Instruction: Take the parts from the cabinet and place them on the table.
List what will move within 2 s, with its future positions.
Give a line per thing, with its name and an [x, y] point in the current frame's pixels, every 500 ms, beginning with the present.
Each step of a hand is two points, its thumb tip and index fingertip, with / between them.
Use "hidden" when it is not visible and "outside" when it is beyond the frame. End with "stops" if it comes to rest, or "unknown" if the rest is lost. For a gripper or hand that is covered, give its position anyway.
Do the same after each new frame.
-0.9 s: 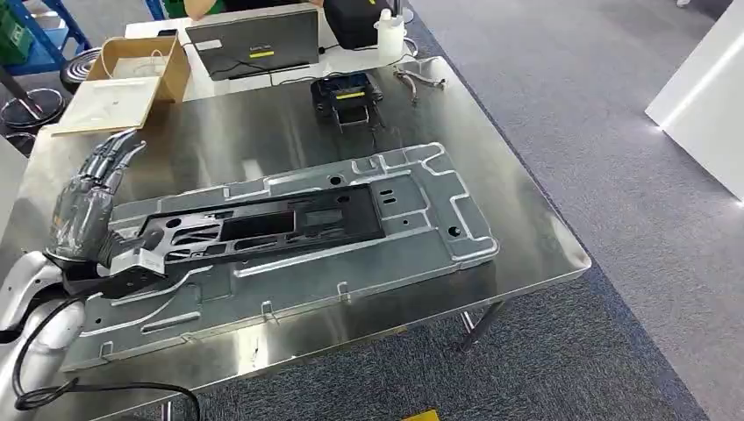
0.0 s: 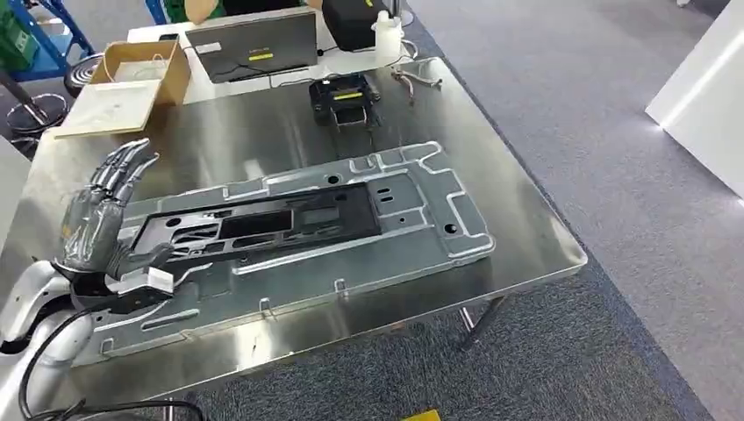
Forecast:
left robot hand: [170, 247]/[158, 156] [173, 247]/[162, 157] [178, 251]/[166, 160] [188, 264]/[179, 177] [202, 271]/[195, 186]

